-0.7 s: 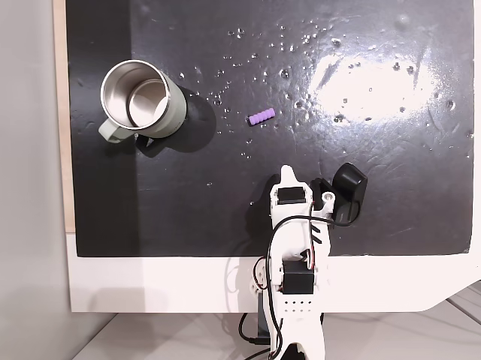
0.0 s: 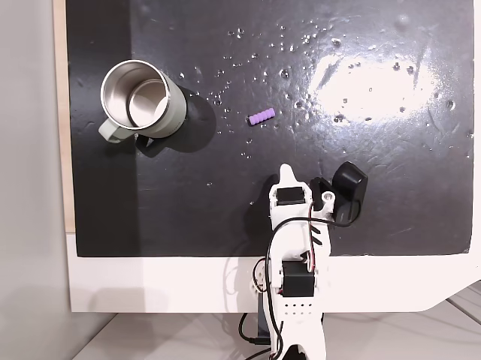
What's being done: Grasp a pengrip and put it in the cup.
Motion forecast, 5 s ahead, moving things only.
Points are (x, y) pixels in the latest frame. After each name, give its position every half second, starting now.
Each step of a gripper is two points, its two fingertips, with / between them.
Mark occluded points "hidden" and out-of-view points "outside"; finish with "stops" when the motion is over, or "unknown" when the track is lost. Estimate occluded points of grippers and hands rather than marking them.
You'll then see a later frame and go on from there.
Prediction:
gripper: (293, 166)/(293, 165) (328, 146)/(328, 145) (328, 117)/(328, 117) (303, 99)/(305, 84) (275, 111)/(273, 93) (267, 127)/(262, 111) (269, 132)/(268, 131) (253, 137)/(253, 136) (199, 97)/(198, 96) (140, 94)/(139, 93) (134, 92)/(121, 82)

